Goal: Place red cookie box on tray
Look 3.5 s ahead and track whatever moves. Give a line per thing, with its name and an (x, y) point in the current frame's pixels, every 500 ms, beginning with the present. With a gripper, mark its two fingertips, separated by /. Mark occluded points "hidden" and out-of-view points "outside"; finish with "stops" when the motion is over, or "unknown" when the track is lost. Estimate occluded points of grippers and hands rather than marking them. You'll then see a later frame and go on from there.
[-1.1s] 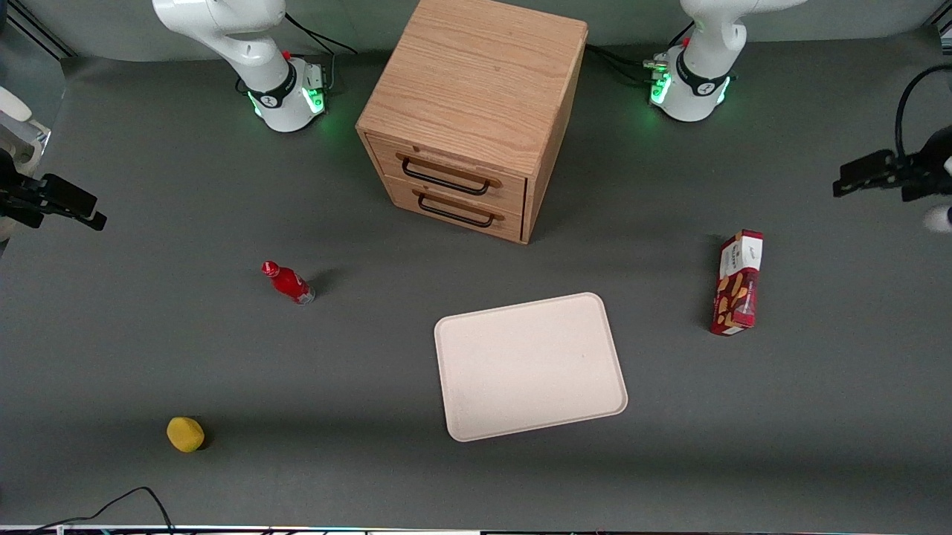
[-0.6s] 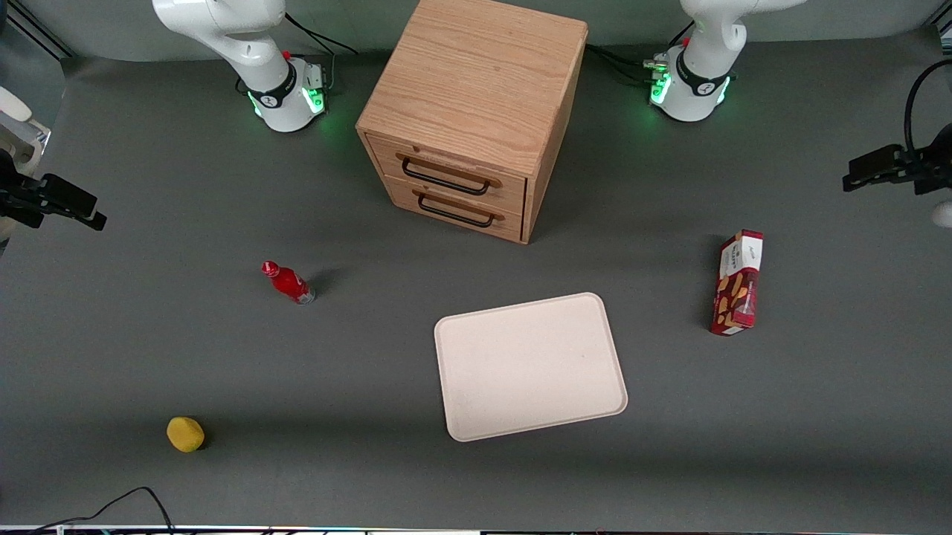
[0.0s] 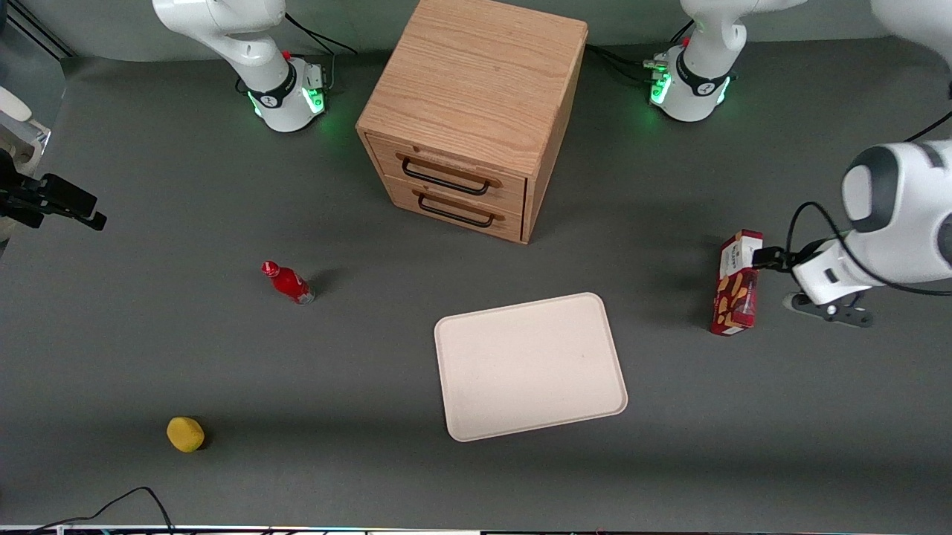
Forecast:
red cookie box: (738, 282) (737, 283) (747, 284) (703, 295) (617, 321) (605, 343) stops
gripper: (757, 264)/(803, 276) (729, 285)/(754, 292) (752, 289)/(756, 289) (709, 290)/(713, 290) (612, 342)/(615, 341) (609, 351)/(632, 347) (692, 294)/(745, 287) (819, 199)/(881, 197)

